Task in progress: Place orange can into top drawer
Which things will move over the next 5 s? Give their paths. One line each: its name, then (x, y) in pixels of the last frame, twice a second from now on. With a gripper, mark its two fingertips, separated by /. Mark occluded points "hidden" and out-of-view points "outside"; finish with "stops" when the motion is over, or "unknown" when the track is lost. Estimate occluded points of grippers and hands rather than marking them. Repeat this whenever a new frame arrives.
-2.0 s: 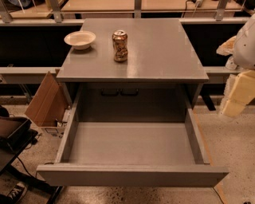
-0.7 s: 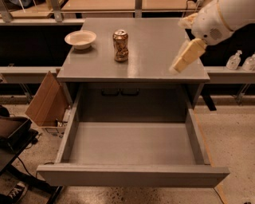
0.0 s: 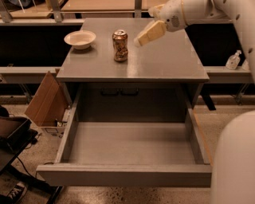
orange can: (120, 46) (120, 46) (120, 46) (120, 46) (120, 46) (120, 46) (120, 46) (119, 45) (116, 44) (112, 41) (108, 37)
robot gripper: (136, 43)/(150, 12) (125, 30)/(144, 5) (120, 28)/(142, 6) (119, 32)/(142, 10) (117, 39)/(140, 18) (114, 45)/(136, 26) (111, 48)/(129, 33) (109, 44)/(118, 34) (106, 41)/(112, 31) (103, 38)/(109, 29) (98, 34)/(105, 24)

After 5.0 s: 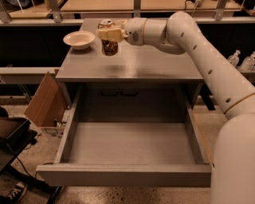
orange can: (108, 37) (105, 53) (102, 67) (98, 80) (94, 100) (92, 117) (96, 130) (96, 130) (95, 129) (95, 130) (96, 133)
robot gripper: (98, 34)/(105, 24) (94, 49)/(101, 38) (90, 63)/(98, 52) (85, 77)/(93, 64) (82, 99)/(90, 85) (82, 116)/(89, 103) (86, 127)/(93, 116) (85, 127)/(94, 115) (83, 128)/(95, 114) (82, 131)/(98, 112) (81, 137)/(105, 110)

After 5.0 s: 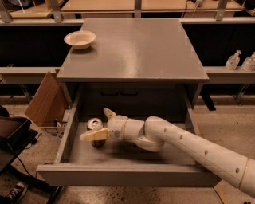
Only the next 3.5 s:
robot gripper: (81, 137)/(105, 110) (84, 129)/(107, 100) (87, 120)/(108, 90) (94, 104)/(113, 72) (104, 83)/(120, 51) (120, 65)/(139, 34) (131, 52)/(154, 22) (138, 49)/(161, 17)

